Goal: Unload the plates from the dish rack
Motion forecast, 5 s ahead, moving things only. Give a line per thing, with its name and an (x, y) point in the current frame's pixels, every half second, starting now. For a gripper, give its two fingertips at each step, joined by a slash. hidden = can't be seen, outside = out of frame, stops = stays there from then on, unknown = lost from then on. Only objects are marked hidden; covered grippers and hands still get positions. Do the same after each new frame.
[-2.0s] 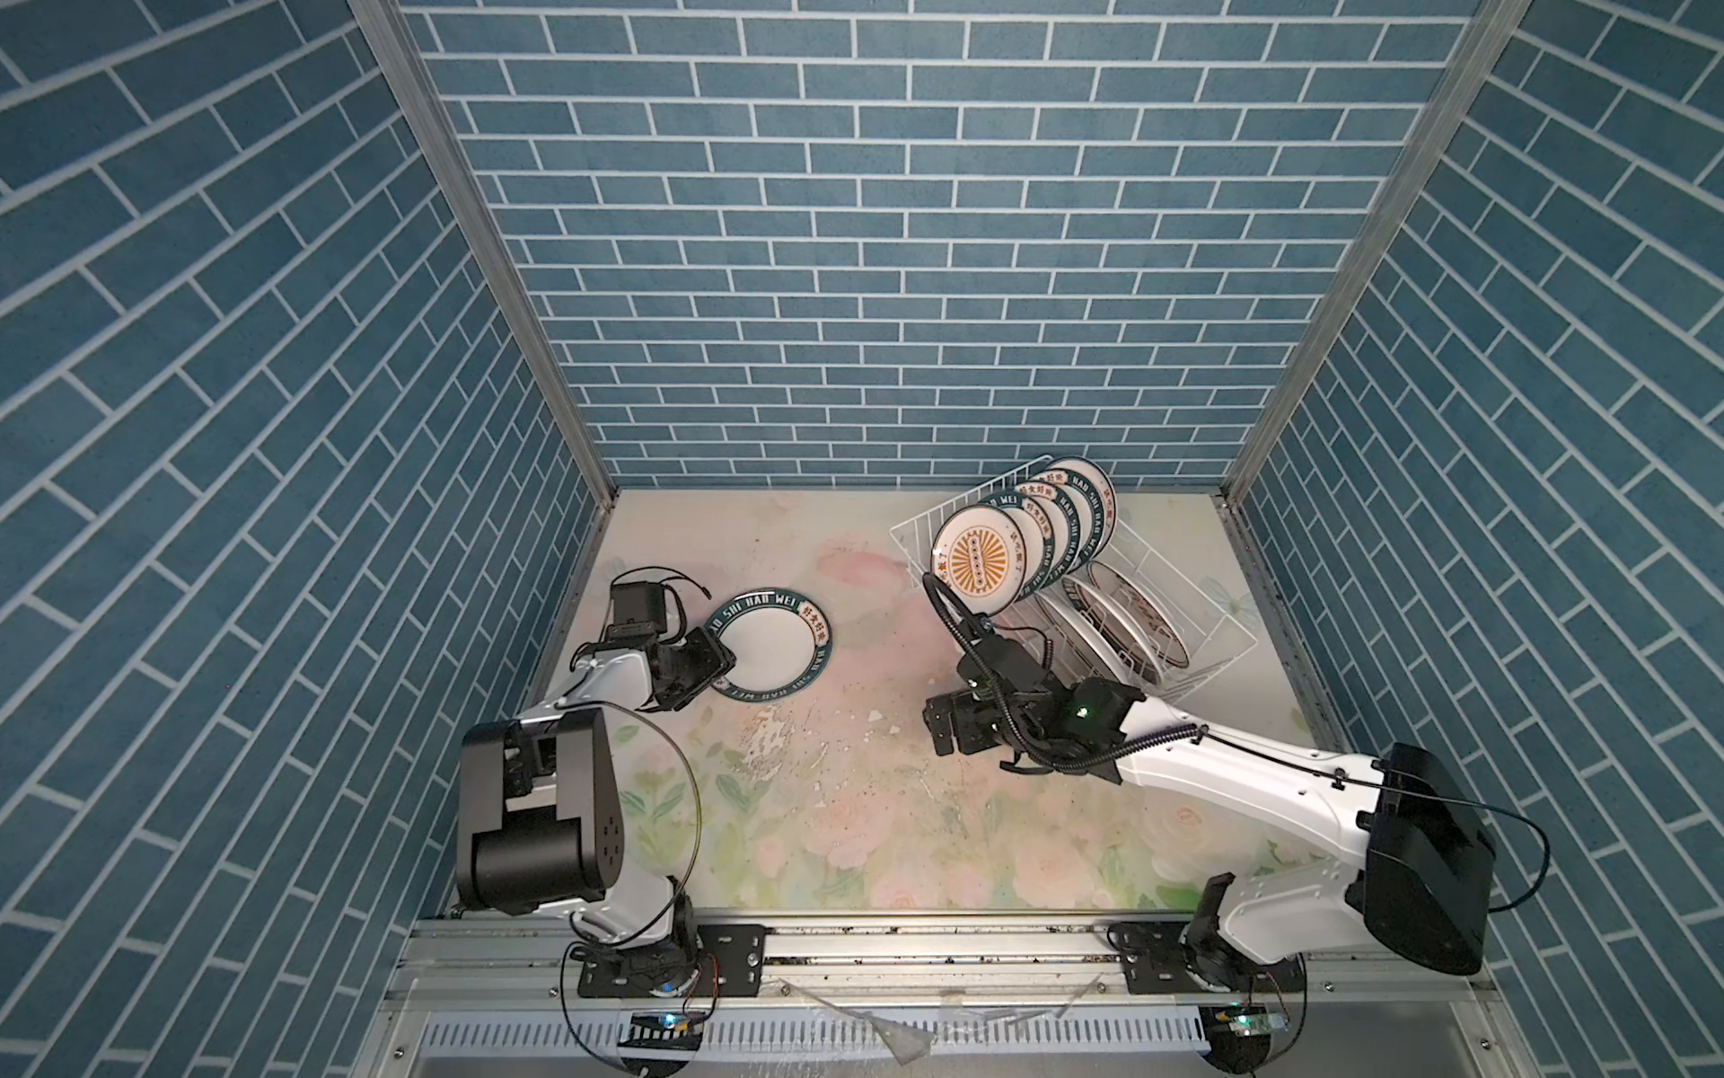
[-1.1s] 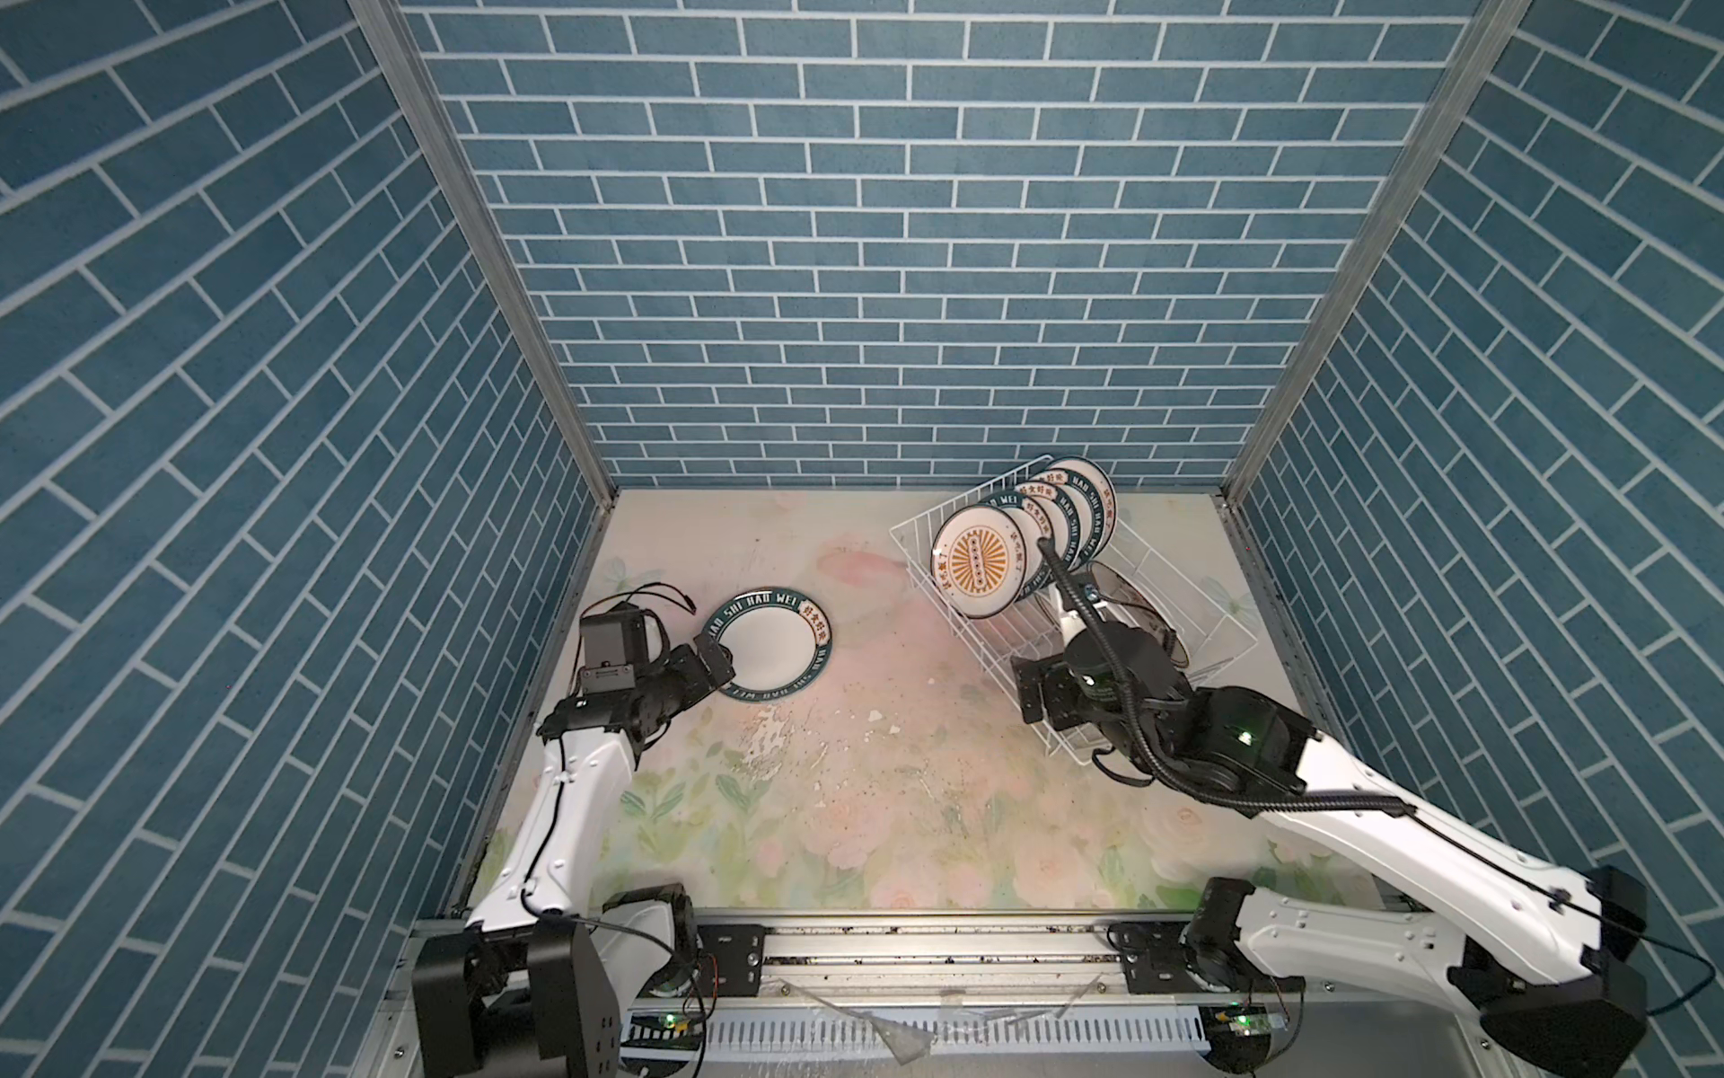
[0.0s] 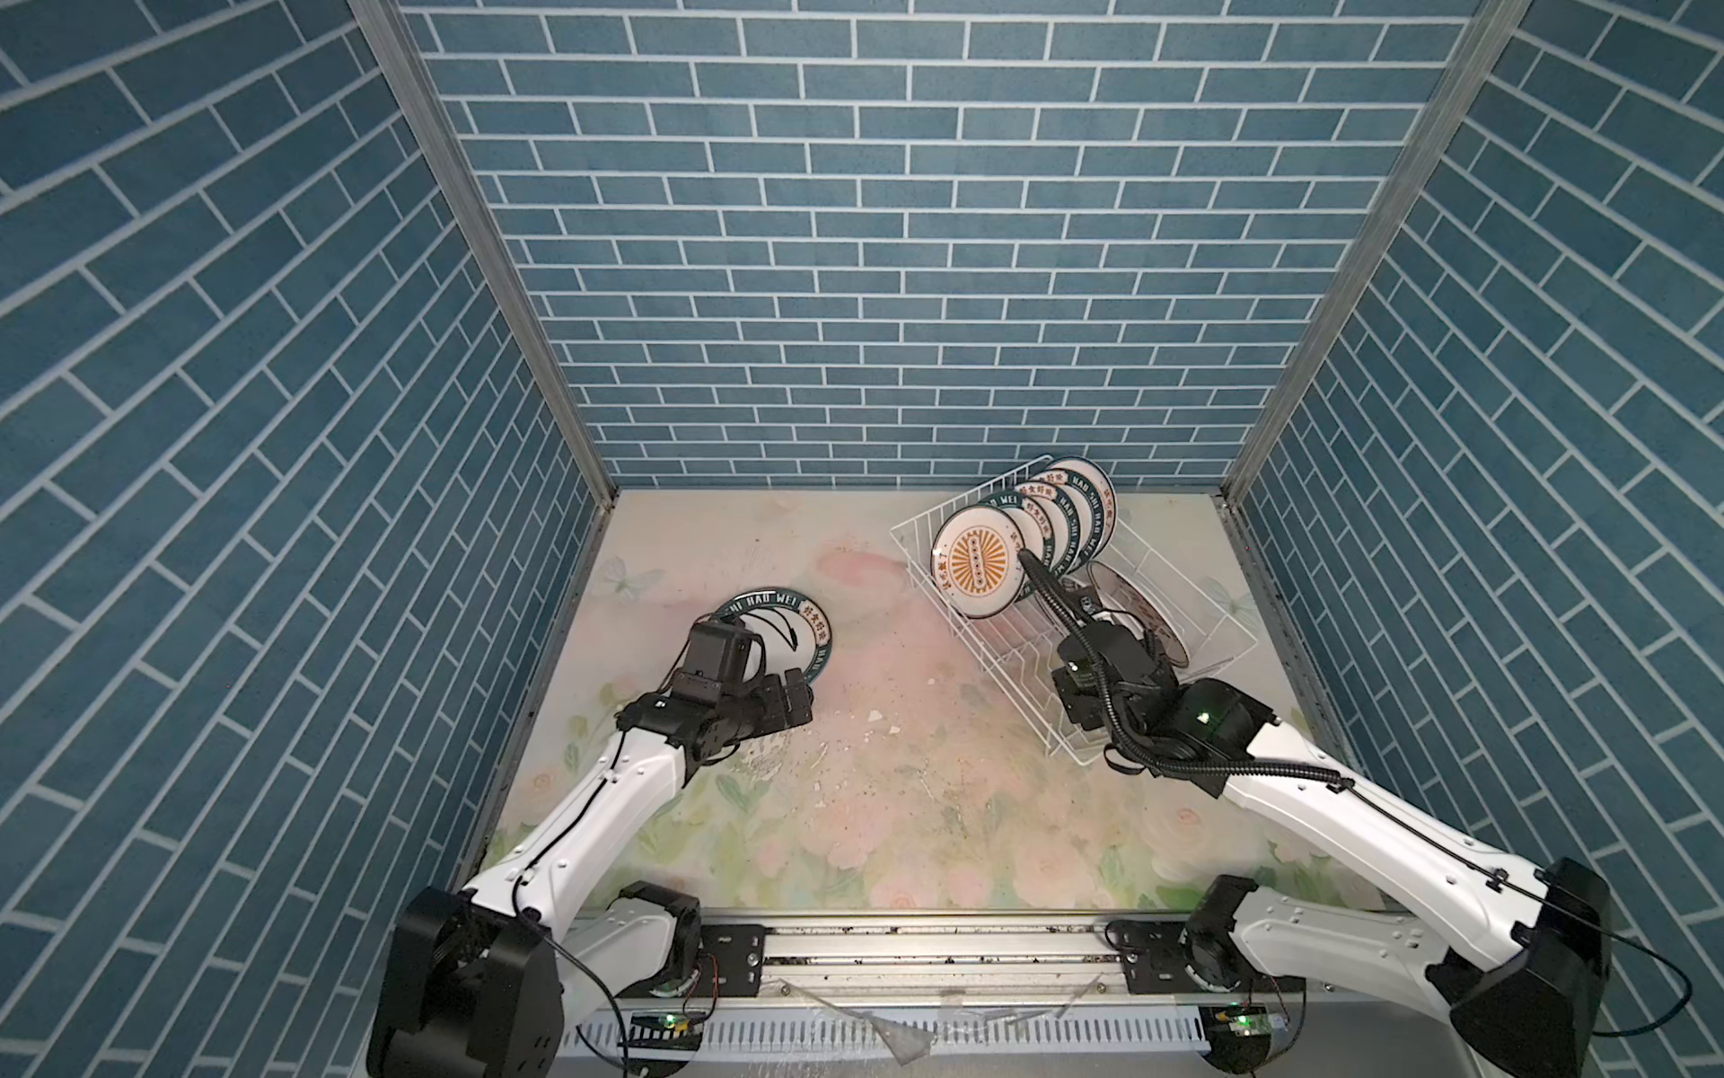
white plate with red characters: (1083, 641) (1083, 641) (1081, 641) (1077, 641) (1075, 639) (1050, 633) (1026, 626) (984, 604) (951, 598) (913, 618) (892, 620)
robot's left gripper: (749, 713)/(812, 696) (777, 670)/(843, 659) (788, 662)/(855, 657) (795, 662)/(860, 660) (808, 673)/(871, 670) (795, 658)/(859, 652) (796, 659)/(860, 655) (793, 657)/(858, 659) (778, 654)/(844, 660) (804, 658)/(866, 668) (816, 659)/(868, 668)
robot's right gripper: (1072, 670)/(1132, 649) (1068, 669)/(1112, 654) (1089, 660)/(1109, 653) (1112, 657)/(1116, 655) (1112, 655)/(1117, 654) (1117, 642)/(1122, 641) (1077, 644)/(1082, 642) (1039, 620)/(1043, 618) (1005, 616)/(1008, 616) (959, 647)/(961, 647) (935, 645)/(936, 646)

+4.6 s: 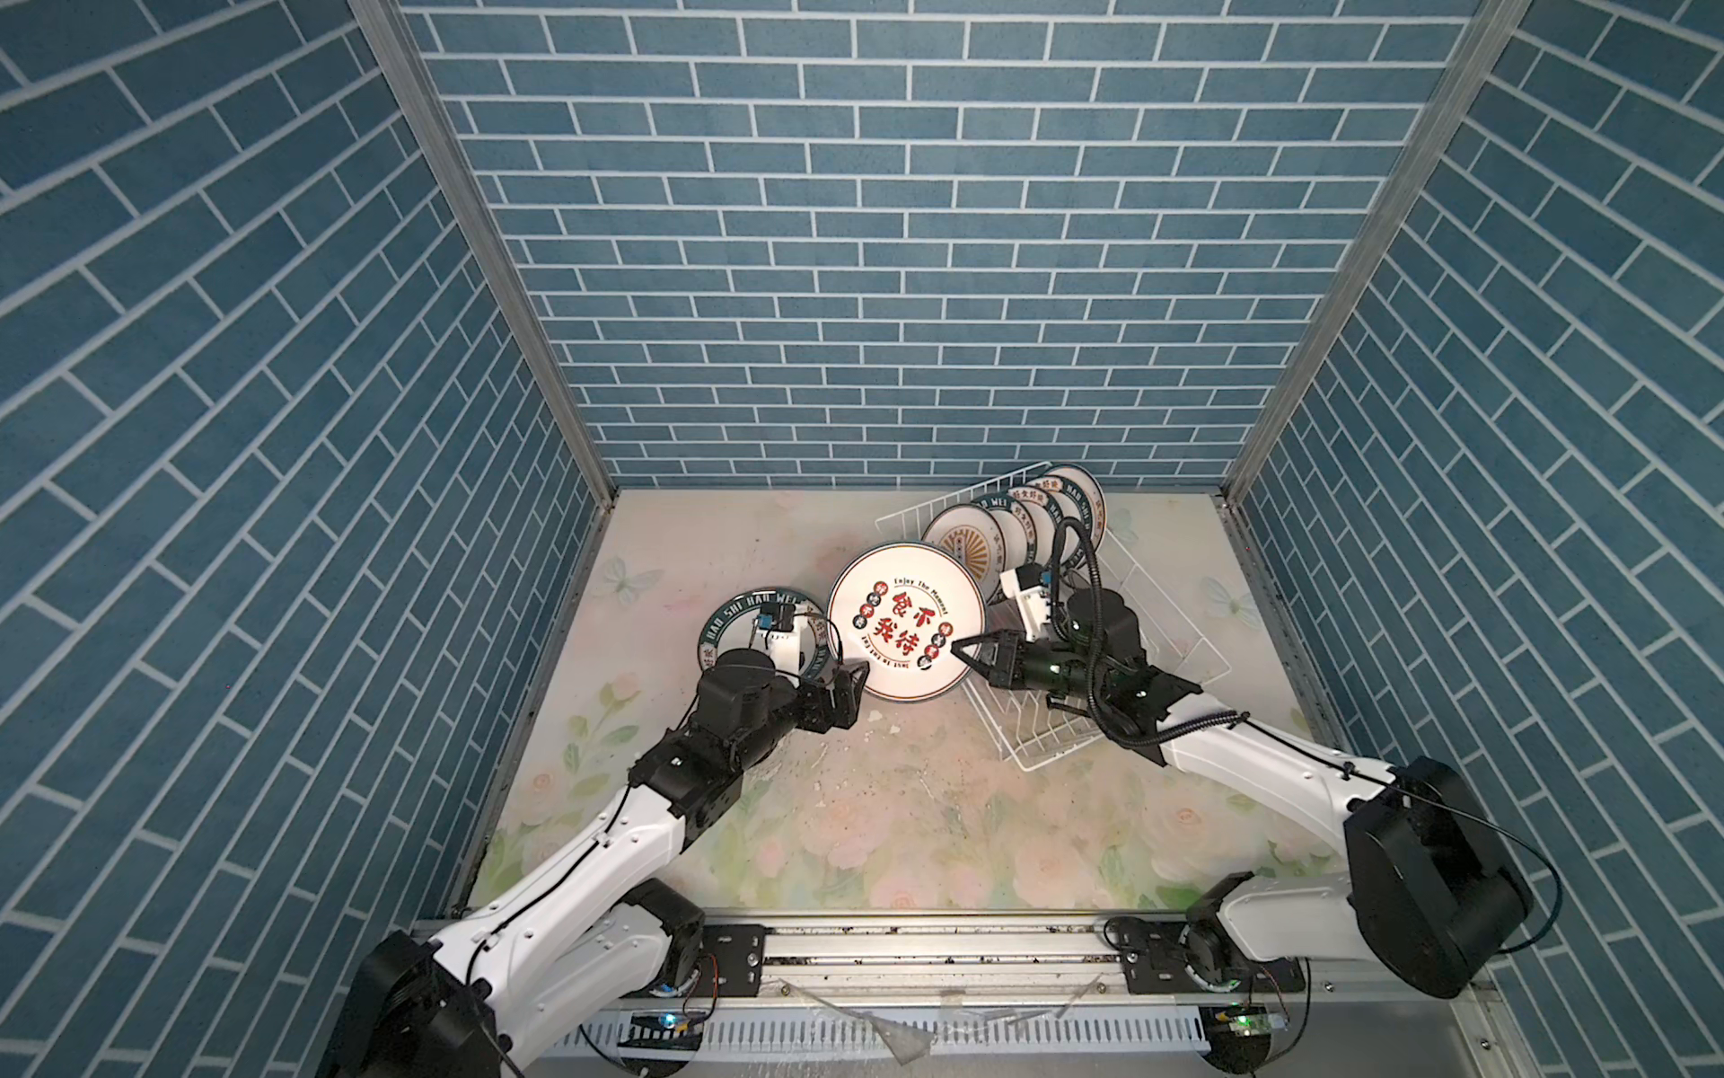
white plate with red characters: (905, 623) (889, 620) (889, 628) (906, 628) (888, 631) (832, 633) (769, 632) (739, 638) (747, 634) stops
robot's left gripper: (807, 657)/(868, 667) (820, 659)/(867, 667) (840, 657)/(855, 658) (850, 649)/(859, 649) (829, 640)/(833, 640) (792, 647)/(796, 646) (708, 665)/(712, 663) (698, 669)/(701, 666) (710, 657)/(712, 654) stops
robot's right gripper: (953, 646)/(955, 647) (932, 648)/(933, 649) (931, 657)/(932, 658) (927, 669)/(939, 673) (928, 668)/(950, 669) (949, 657)/(976, 652) (969, 651)/(1000, 644) (970, 656)/(1002, 649) (964, 663)/(993, 656) stops

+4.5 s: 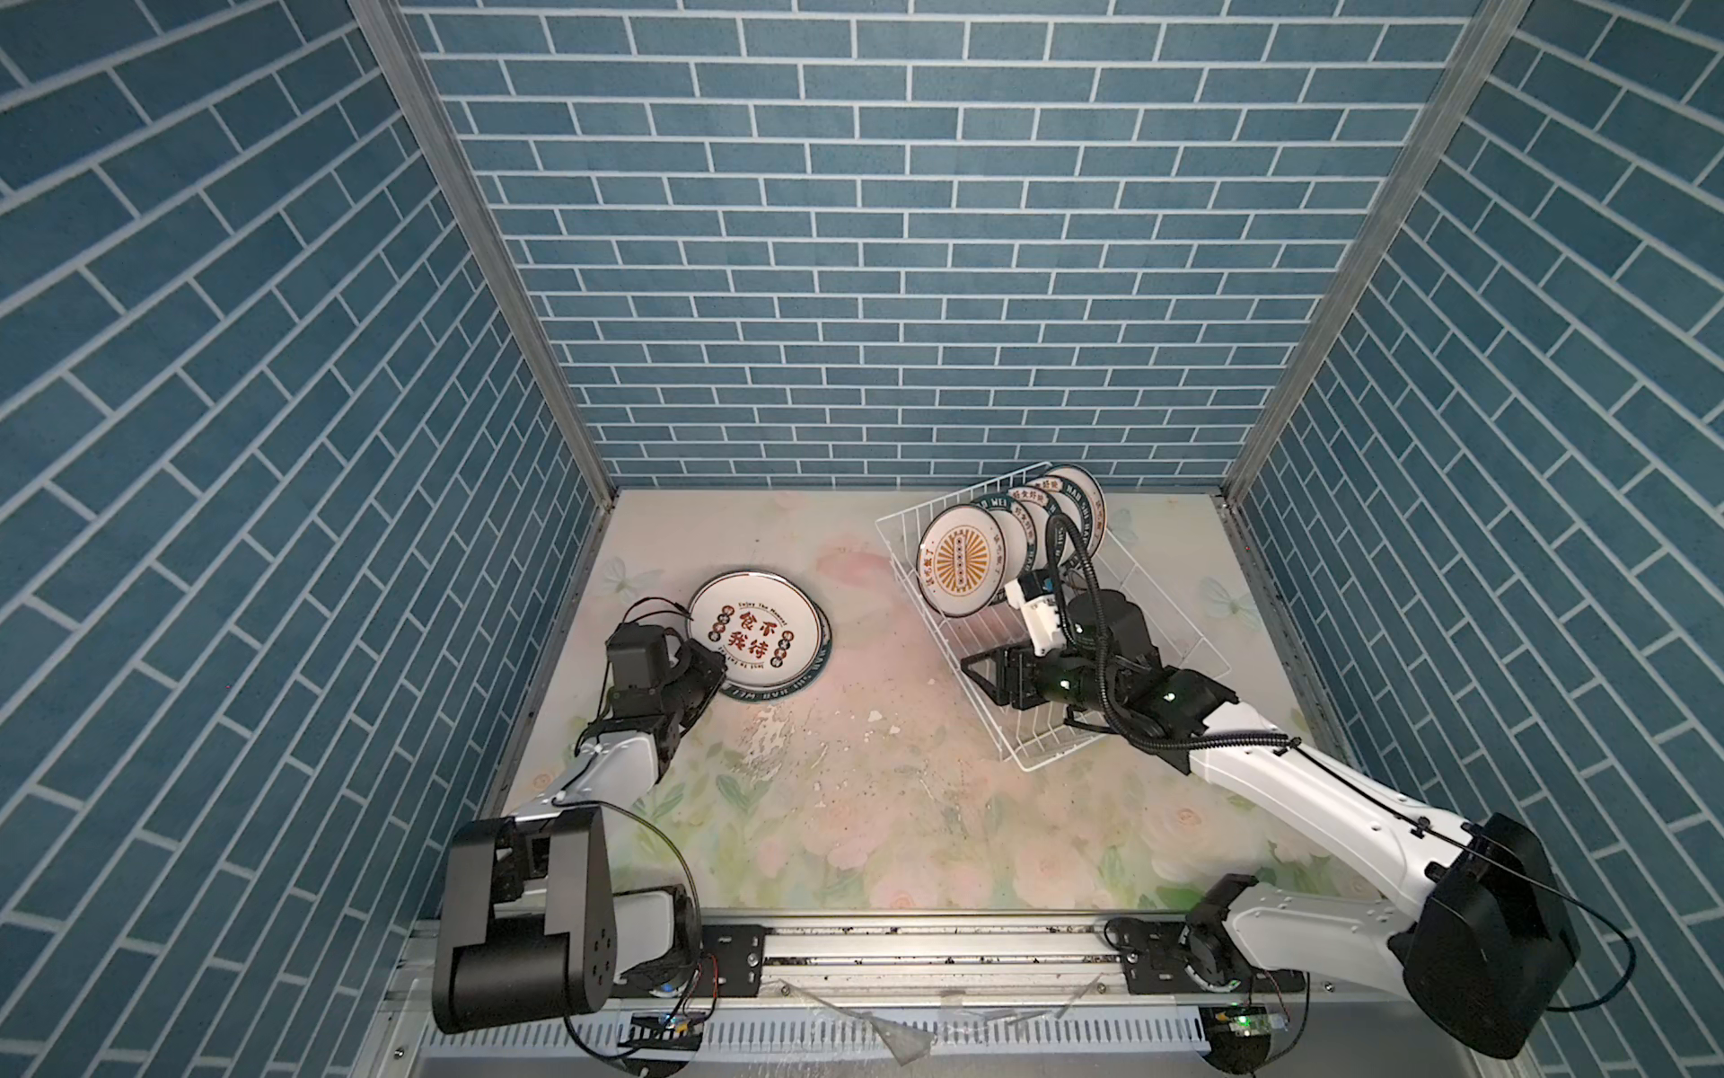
robot's left gripper: (719, 658)/(721, 654) (721, 660)/(724, 657) (718, 666)/(728, 651) (713, 667)/(733, 642) (715, 671)/(740, 648) (706, 680)/(735, 655) (702, 677)/(737, 647) (707, 663)/(761, 625) (755, 650)/(818, 630) (789, 635)/(856, 630) (787, 629)/(855, 625)
robot's right gripper: (962, 665)/(991, 658) (961, 667)/(990, 659) (960, 668)/(990, 660) (961, 668)/(990, 660) (961, 668)/(990, 660) (961, 668)/(991, 659) (965, 669)/(996, 660) (1019, 640)/(1064, 628) (1044, 645)/(1116, 630) (1051, 660)/(1112, 644) (1073, 657)/(1111, 647)

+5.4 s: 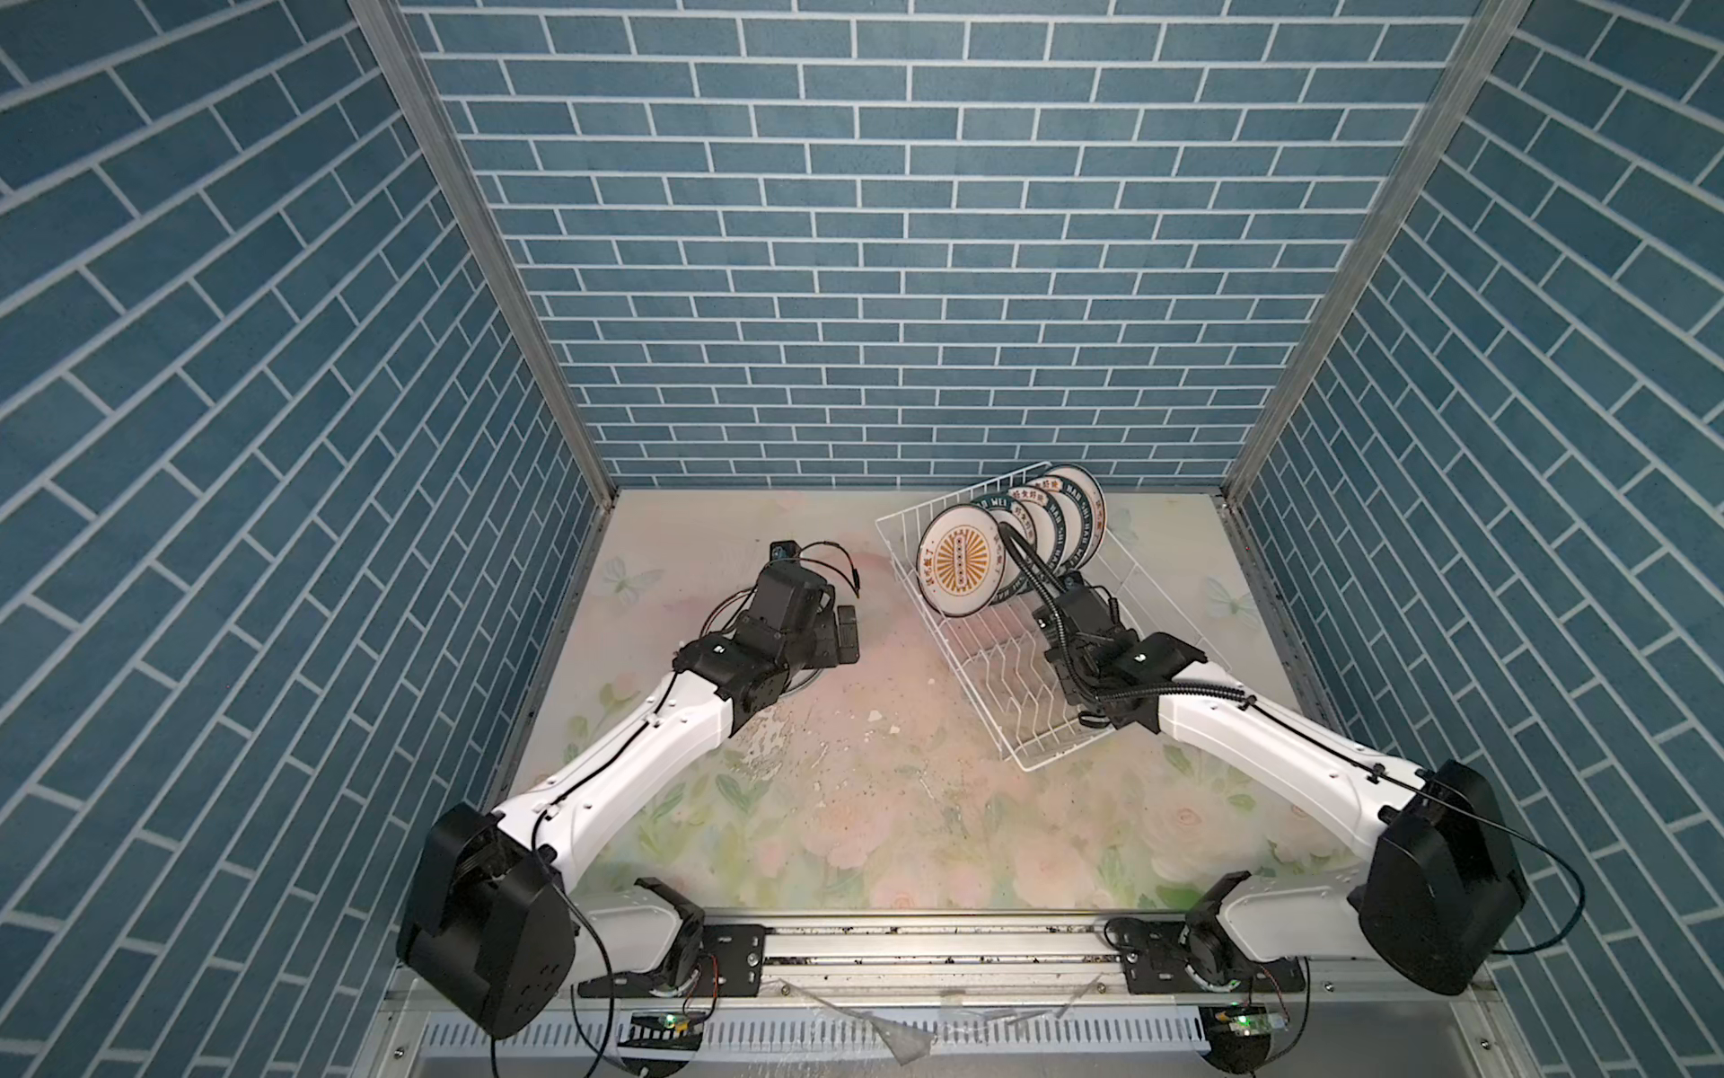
white plate with green and red rim: (1083, 636) (1077, 633) (1065, 624) (1052, 616) (1026, 569) (996, 577) (966, 585) (935, 593) (905, 602) stops
robot's left gripper: (780, 626)/(849, 621) (761, 621)/(832, 613) (755, 624)/(826, 615) (738, 631)/(811, 618) (737, 628)/(809, 612) (731, 636)/(800, 618) (765, 631)/(829, 617) (797, 628)/(857, 618) (810, 621)/(854, 613) (828, 619)/(851, 614) (835, 611)/(843, 608)
robot's right gripper: (1087, 658)/(1109, 651) (1112, 649)/(1116, 647) (1103, 648)/(1107, 646) (1099, 625)/(1102, 623) (1081, 585)/(1086, 583) (1059, 589)/(1064, 589) (993, 624)/(997, 624) (959, 626)/(961, 627) (935, 634)/(937, 635) stops

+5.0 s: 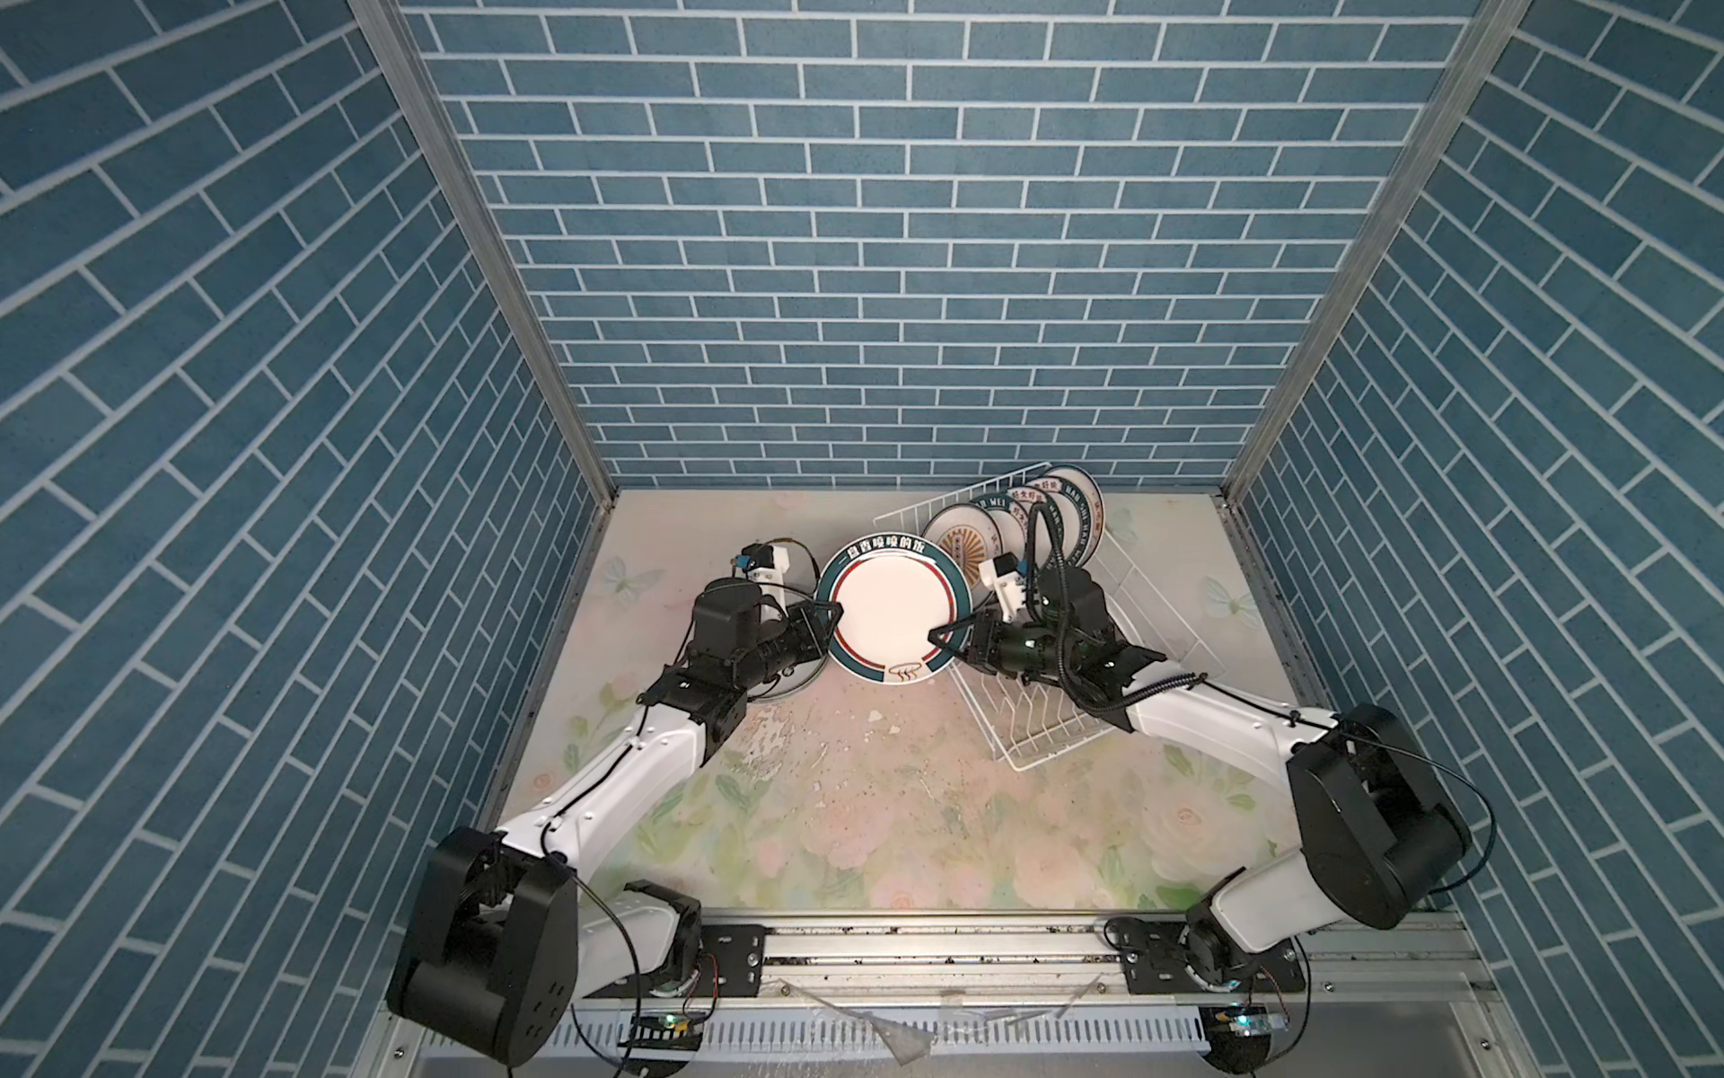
white plate with green and red rim: (894, 609) (892, 620) (844, 623) (796, 626) (765, 632) (759, 641) (754, 639) (750, 642) (753, 644) (761, 642) (769, 639)
robot's left gripper: (835, 611)/(843, 608) (834, 615)/(837, 614) (797, 624)/(800, 623) (735, 633)/(737, 630) (712, 646)/(715, 643) (709, 653)/(712, 650) (706, 654)/(709, 651) (704, 663)/(712, 655) (698, 672)/(718, 652) (703, 681)/(729, 654) (701, 673)/(741, 636)
robot's right gripper: (928, 637)/(933, 640) (921, 647)/(941, 656) (933, 641)/(963, 649) (977, 622)/(1031, 622) (1006, 628)/(1069, 624) stops

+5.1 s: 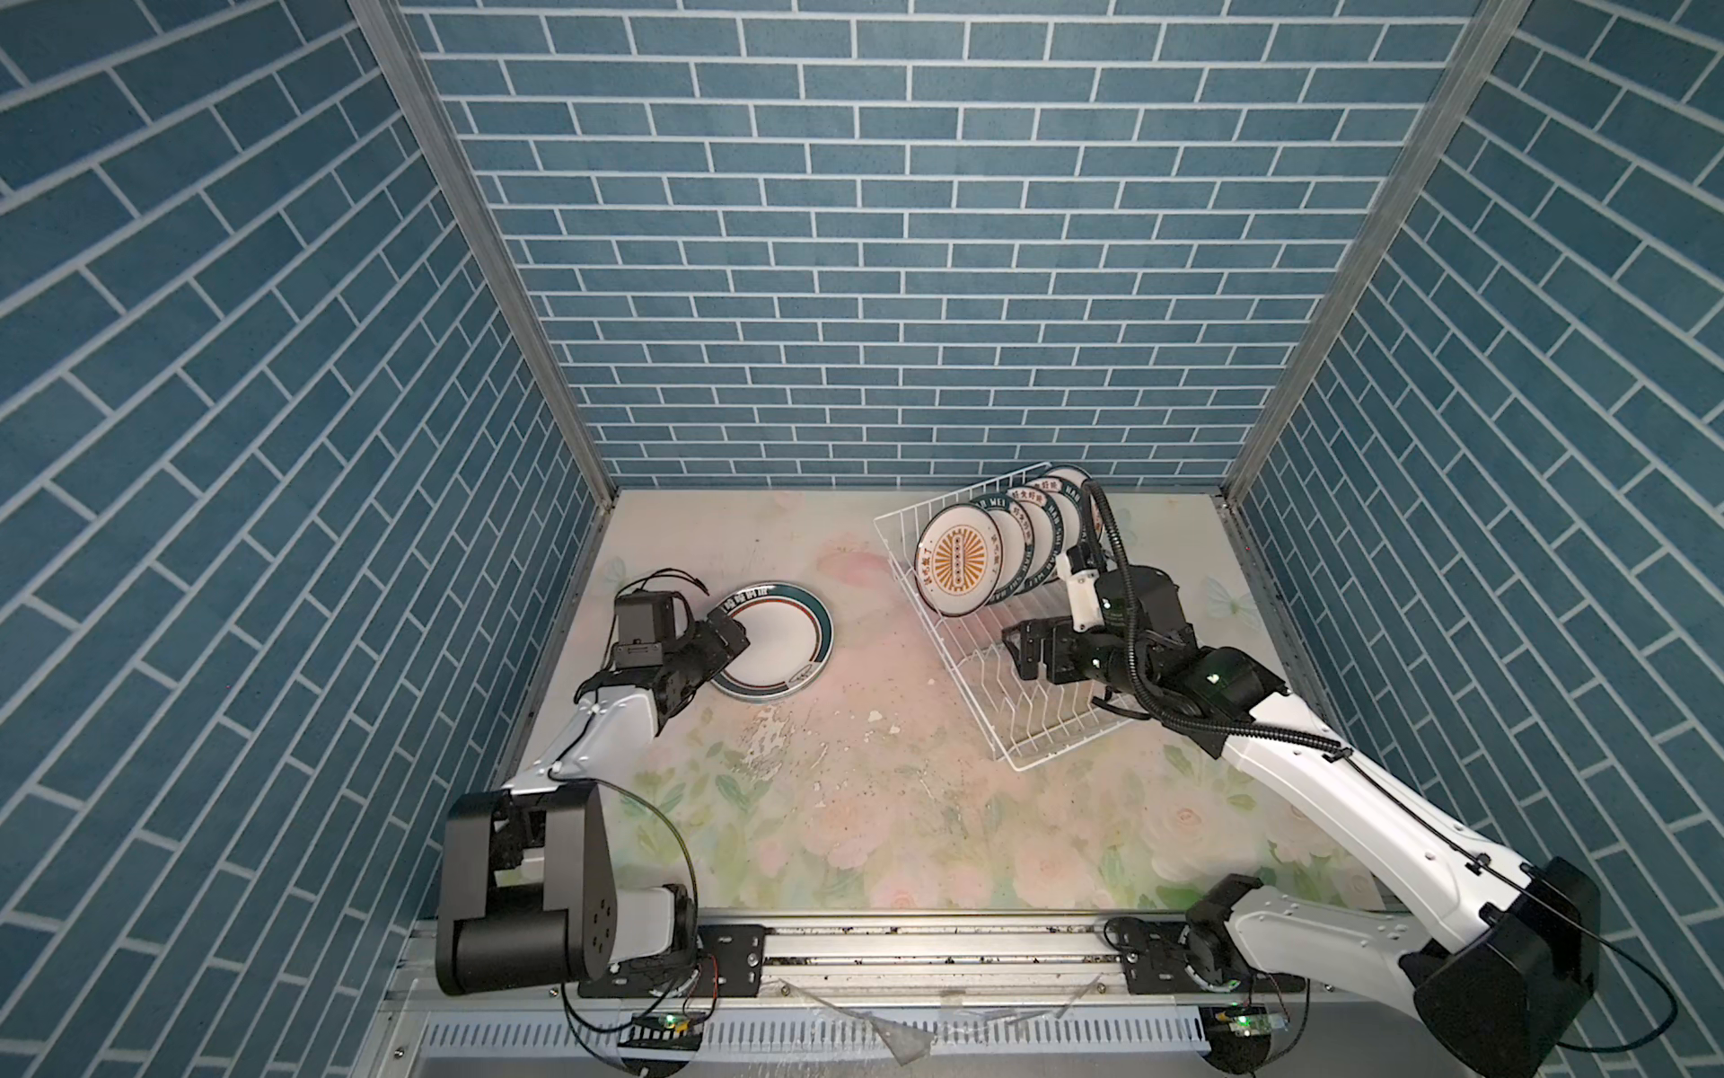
white plate with red characters: hidden (1107, 623) (1107, 623) (1107, 623) (1106, 622) (1103, 620) (1109, 610) (1110, 580) (1090, 562) (996, 586) (937, 601)
robot's left gripper: (697, 669)/(742, 628) (712, 657)/(762, 620) (752, 641)/(810, 616) (767, 638)/(829, 618) (750, 634)/(814, 613) (737, 632)/(802, 610) (725, 634)/(792, 610) (727, 629)/(794, 608) (737, 631)/(803, 613) (747, 631)/(812, 614) (780, 622)/(838, 611)
robot's right gripper: (1006, 634)/(1070, 626) (1061, 628)/(1136, 620) (1090, 638)/(1157, 629) (1112, 636)/(1146, 630) (1127, 635)/(1139, 632) (1138, 633)/(1142, 632) (1145, 621)/(1149, 620) (1165, 599)/(1170, 599) (1139, 596)/(1144, 596) (1032, 618)/(1035, 618) (973, 629)/(976, 629)

